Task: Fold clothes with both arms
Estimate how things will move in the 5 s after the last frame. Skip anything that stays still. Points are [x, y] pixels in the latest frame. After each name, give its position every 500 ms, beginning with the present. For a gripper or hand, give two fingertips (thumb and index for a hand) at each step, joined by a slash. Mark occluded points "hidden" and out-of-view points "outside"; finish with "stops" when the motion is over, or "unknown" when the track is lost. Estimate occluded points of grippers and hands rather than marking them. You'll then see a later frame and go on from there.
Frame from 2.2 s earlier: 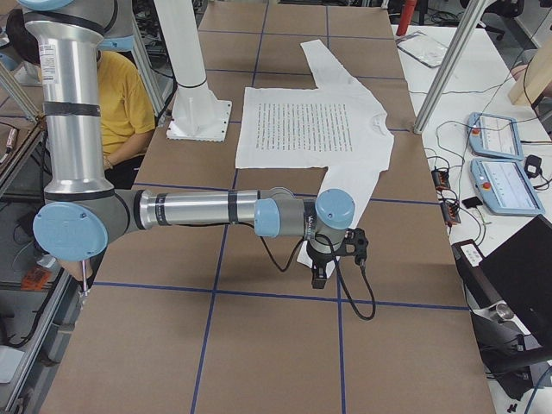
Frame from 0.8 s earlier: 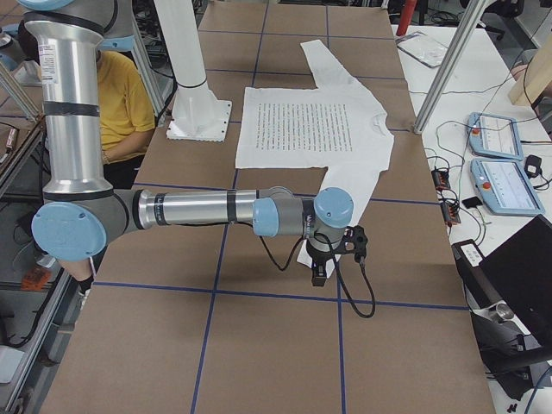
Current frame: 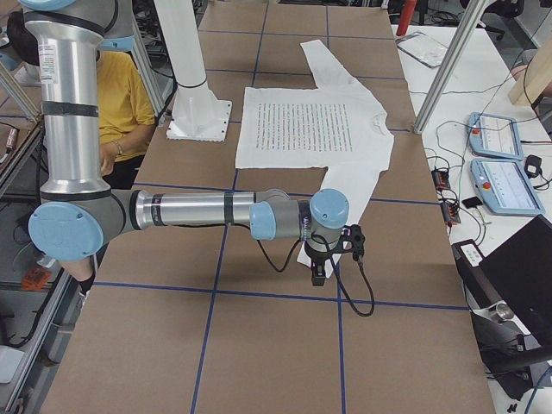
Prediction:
robot's right gripper: [314, 251]/[315, 280] [313, 249]/[315, 278] [314, 243]/[314, 270] [320, 244]/[321, 270] [328, 255]/[328, 279] [333, 255]/[332, 278] [329, 254]/[330, 276] [332, 261]/[331, 283] [331, 264]/[330, 284] [329, 262]/[327, 282] [326, 264]/[324, 281]

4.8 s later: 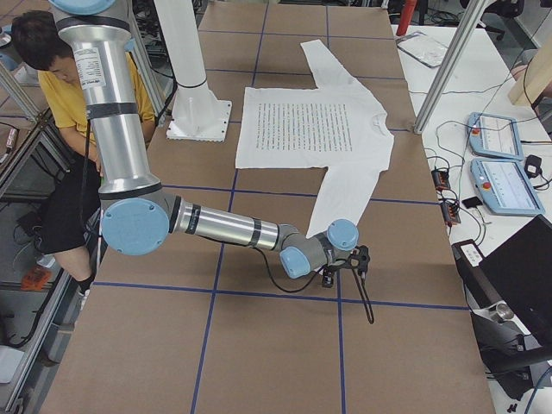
white long-sleeve printed shirt: [321, 138] [321, 138] [321, 137] [322, 136] [320, 131] [318, 127] [317, 122] stops
thin stick with green handle: [100, 219] [101, 218] [101, 218] [101, 218] [101, 218] [101, 218] [101, 217] [101, 218] [102, 219] [106, 217] [112, 215]
hand on the left: [99, 168]/[98, 176] [100, 168]/[99, 176] [100, 168]/[99, 176] [99, 168]/[98, 176] [101, 167]/[99, 175] [103, 166]/[101, 175] [104, 166]/[102, 174] [107, 168]/[107, 177] [109, 170]/[113, 179] [113, 172]/[115, 181] [118, 175]/[116, 183]
hand on the right: outside outside outside outside outside outside [95, 165]/[97, 175] [94, 170]/[97, 181] [94, 176]/[97, 186] [101, 178]/[105, 188] [110, 179]/[115, 189]
robot's right gripper: [327, 262]/[325, 281] [326, 269]/[325, 275] [327, 264]/[327, 265] [334, 235]/[334, 235] [345, 179]/[345, 179] [351, 126]/[351, 127] [345, 89]/[345, 89] [334, 82]/[334, 82] [327, 77]/[327, 77] stops

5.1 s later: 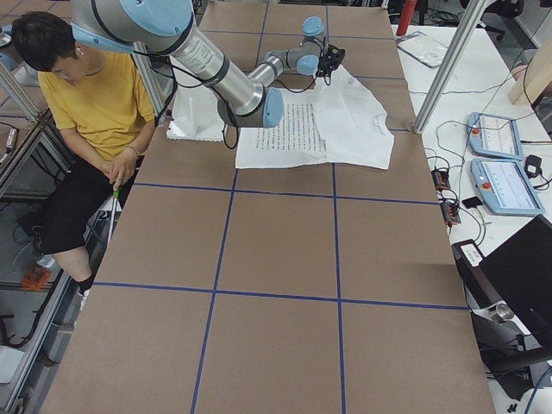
thin stick with green handle: [113, 215] [110, 215] [107, 216] [106, 216] [104, 217] [103, 218] [102, 219] [101, 220] stops
hand on the left: [118, 175]/[116, 183] [119, 173]/[120, 181] [119, 171]/[123, 179] [119, 171]/[123, 179] [118, 171]/[123, 179] [115, 169]/[119, 177] [106, 163]/[107, 172] [97, 157]/[94, 167] [92, 156]/[88, 166] [88, 158]/[86, 168] [85, 160]/[83, 171]
hand on the right: [111, 179]/[116, 189] [107, 178]/[112, 188] [102, 177]/[108, 186] [101, 176]/[106, 186] [99, 176]/[104, 186] [97, 176]/[102, 186] [94, 176]/[100, 186] [92, 176]/[97, 186] [90, 176]/[95, 186] stops
robot's left gripper: outside outside outside outside [315, 9]/[314, 14] [318, 27]/[317, 32] [320, 33]/[320, 38] [320, 35]/[320, 40] [319, 36]/[319, 41] [318, 37]/[319, 42] [316, 40]/[316, 45]
robot's right gripper: [329, 76]/[329, 76] [329, 73]/[328, 74] [332, 64]/[325, 77] [336, 64]/[326, 79] [340, 96]/[327, 112] [340, 120]/[326, 137] [335, 129]/[322, 146] stops

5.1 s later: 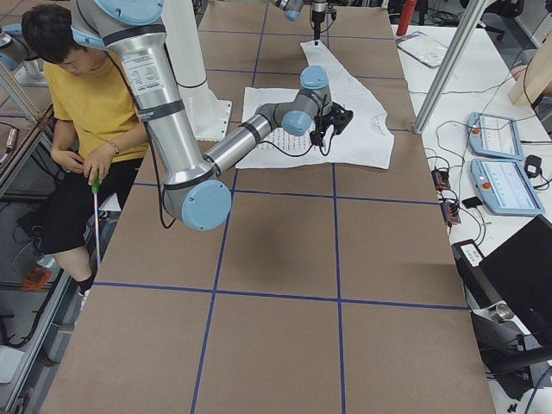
hand on the left: [85, 160]/[83, 171] [88, 162]/[86, 172] [91, 163]/[90, 172] [92, 163]/[93, 172] [93, 162]/[96, 172] [91, 142]/[91, 148] [87, 110]/[83, 110] [83, 78]/[74, 72] [85, 76]/[74, 68] stops
robot's left gripper: [316, 40]/[316, 46] [315, 40]/[315, 45] [316, 40]/[316, 44] [318, 42]/[318, 42] [327, 37]/[327, 37] [328, 59]/[328, 59] [327, 77]/[327, 77] [337, 85]/[337, 85] [329, 103]/[329, 103] [323, 120]/[323, 121] [324, 125]/[324, 125]
robot's right gripper: [336, 128]/[322, 145] [336, 127]/[323, 145] [336, 126]/[323, 143] [336, 127]/[323, 144] [335, 129]/[322, 146] [330, 142]/[318, 160] [328, 161]/[316, 179] [327, 168]/[315, 186] stops

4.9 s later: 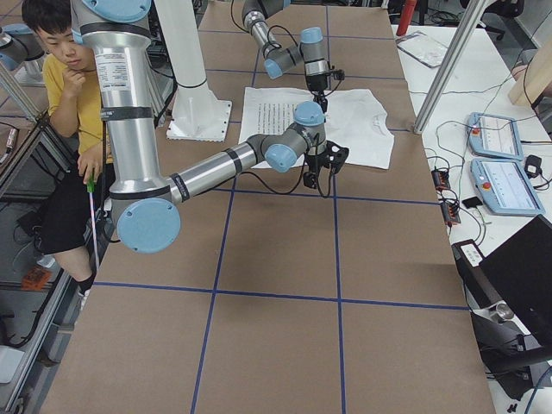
hand on the left: [85, 75]/[72, 67] [87, 75]/[78, 70] [90, 76]/[83, 72] stops
robot's left gripper: [323, 124]/[324, 124] [320, 131]/[321, 132] [316, 131]/[320, 133] [310, 115]/[314, 116] [311, 88]/[311, 90] [312, 75]/[311, 79] stops
robot's right gripper: [327, 169]/[315, 187] [327, 171]/[315, 190] [326, 170]/[315, 189] [318, 155]/[306, 174] [285, 146]/[273, 163] [252, 149]/[240, 164] [244, 155]/[230, 167] [245, 156]/[231, 168] [245, 159]/[233, 169] [244, 162]/[234, 170] [239, 164]/[239, 165]

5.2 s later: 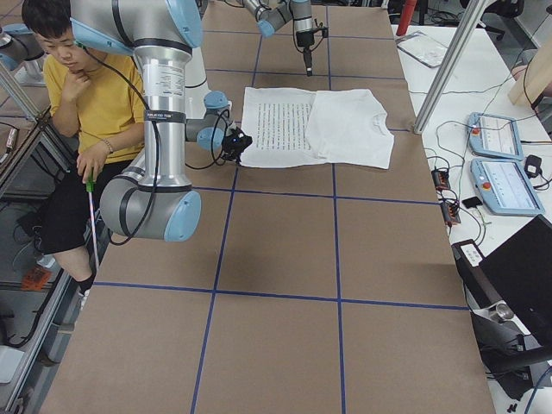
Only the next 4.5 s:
robot's left gripper: [310, 74]/[310, 77] [288, 72]/[290, 76] [264, 81]/[267, 86] [258, 80]/[263, 85] [254, 78]/[259, 84] [252, 82]/[257, 88] [249, 84]/[253, 90] [246, 86]/[250, 91] stops

